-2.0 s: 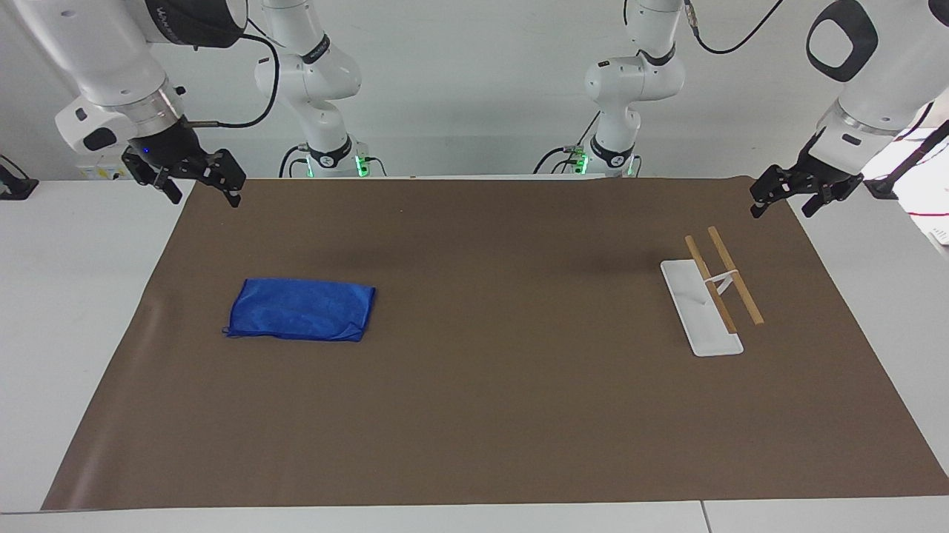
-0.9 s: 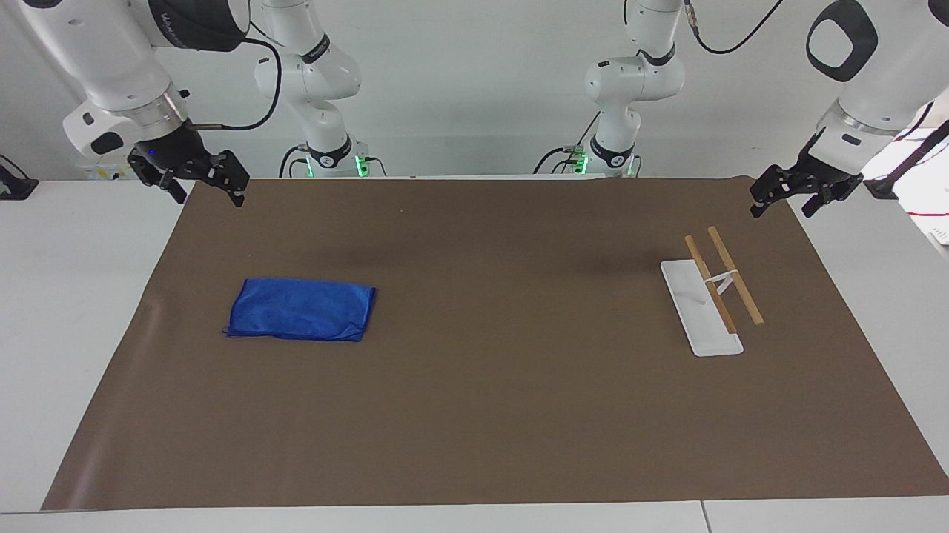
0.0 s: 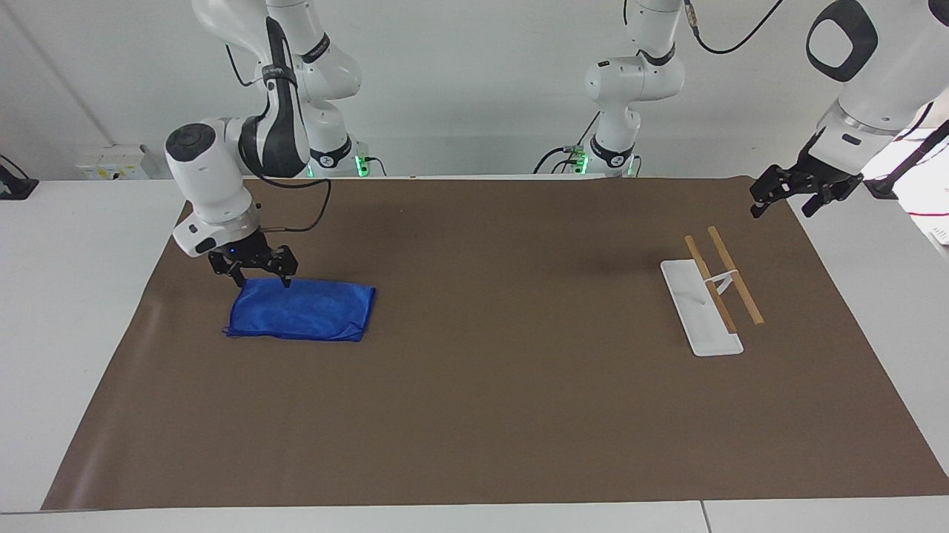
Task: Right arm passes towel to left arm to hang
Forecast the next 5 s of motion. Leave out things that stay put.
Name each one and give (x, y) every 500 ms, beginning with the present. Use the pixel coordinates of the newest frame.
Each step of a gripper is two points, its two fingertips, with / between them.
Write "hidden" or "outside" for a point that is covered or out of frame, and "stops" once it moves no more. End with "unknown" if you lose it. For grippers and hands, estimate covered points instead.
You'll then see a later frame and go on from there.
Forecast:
blue towel: (301, 309) (301, 309) (302, 312) (316, 312) (339, 302) (406, 282) (498, 268) (553, 256) (582, 257) stops
robot's left gripper: (758, 214)/(806, 212) (758, 214)/(806, 212) (758, 214)/(806, 212) (758, 214)/(806, 212) (758, 214)/(806, 212) (758, 214)/(806, 212) (758, 213)/(806, 212) (747, 199)/(792, 198) (674, 221)/(713, 212) (643, 257)/(653, 232) (609, 295)/(602, 263)
robot's right gripper: (244, 285)/(287, 285) (255, 307)/(296, 304) (270, 313)/(288, 312) (287, 301)/(289, 301) (329, 279)/(331, 279) (401, 258)/(402, 258) (492, 249)/(493, 249) (551, 237)/(551, 238) (574, 242)/(575, 243) stops

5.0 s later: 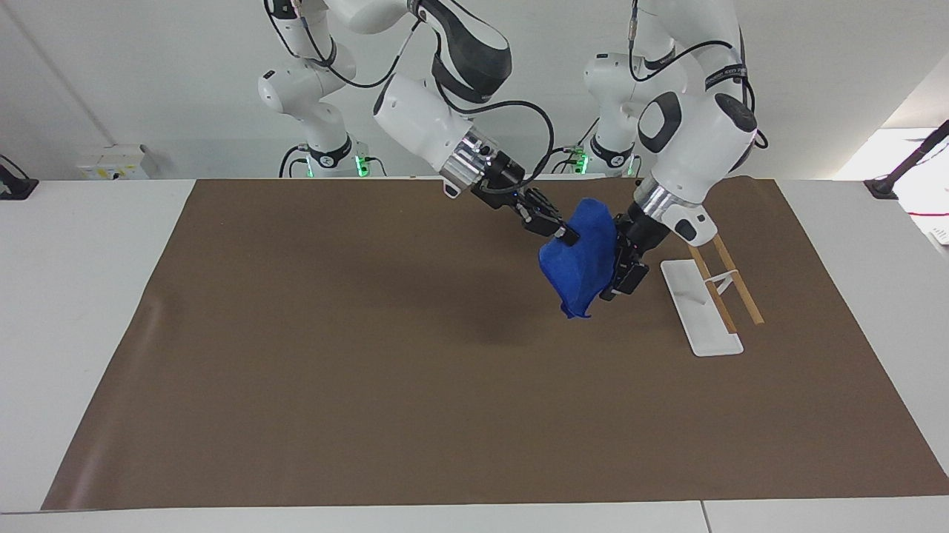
blue towel: (581, 258) (583, 262) (590, 265) (613, 298) (674, 301) (710, 299) (727, 289) (735, 281) (739, 277) (740, 277) (718, 292)
robot's left gripper: (606, 298)/(598, 266) (608, 298)/(605, 291) (630, 297)/(630, 296) (664, 297)/(664, 297) (723, 293)/(722, 292) (764, 287)/(764, 287) (786, 280)/(786, 280) (799, 266)/(800, 266) (801, 262)/(801, 262) (809, 263)/(809, 263) (803, 268)/(812, 253)
robot's right gripper: (577, 241)/(577, 241) (575, 242)/(576, 243) (572, 244)/(572, 247) (501, 285)/(517, 290) (372, 314)/(408, 316) (265, 289)/(312, 292) (183, 216)/(237, 221) (178, 194)/(234, 197) stops

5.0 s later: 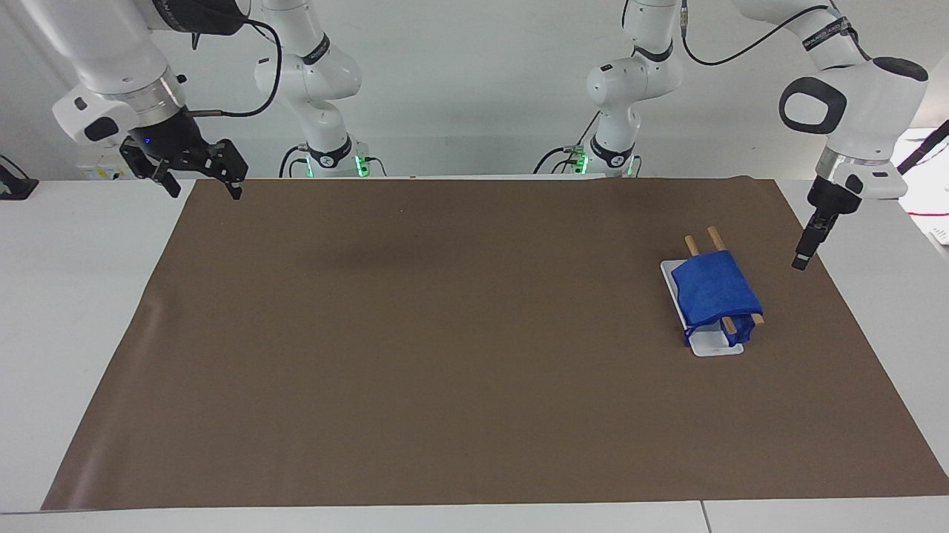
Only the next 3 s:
robot's left gripper: (802, 267)/(813, 251) (771, 249)/(795, 232) (726, 238)/(766, 227) (727, 221)/(773, 215) (744, 217)/(788, 211) (763, 211)/(806, 204) (758, 211)/(803, 204)

